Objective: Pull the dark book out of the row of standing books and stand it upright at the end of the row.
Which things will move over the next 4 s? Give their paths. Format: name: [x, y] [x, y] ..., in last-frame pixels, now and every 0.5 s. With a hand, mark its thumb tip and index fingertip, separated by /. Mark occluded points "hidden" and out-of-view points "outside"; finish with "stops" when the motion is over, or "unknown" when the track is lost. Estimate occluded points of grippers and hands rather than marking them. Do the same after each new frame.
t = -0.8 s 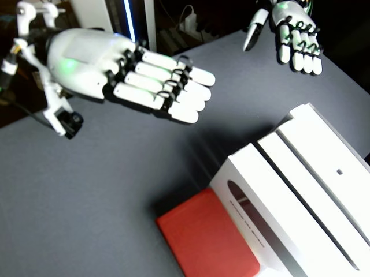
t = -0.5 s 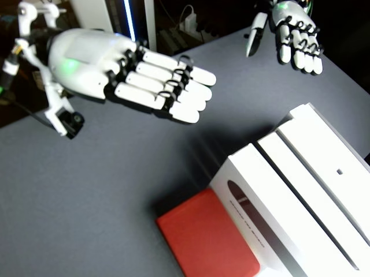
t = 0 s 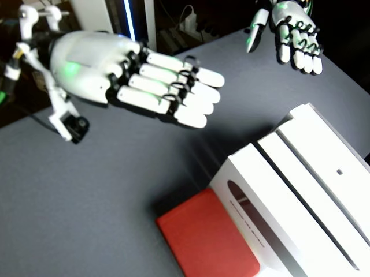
dark hardcover book: [293, 203] [293, 203] [292, 193] [285, 178] [264, 150] [244, 140] [237, 141] [233, 144] [230, 147]
left robot hand: [171, 72]/[224, 82] [220, 89]/[277, 113] [234, 88]/[293, 112] [238, 78]/[297, 102] [203, 62]/[258, 76] [177, 63]/[222, 77] [171, 55]/[217, 69] [170, 45]/[219, 56] [169, 35]/[221, 44]
right robot hand: [248, 52]/[284, 62] [247, 52]/[285, 65] [248, 53]/[286, 66] [247, 51]/[288, 66] [248, 49]/[289, 66] [251, 54]/[290, 67] [252, 55]/[291, 67] stops

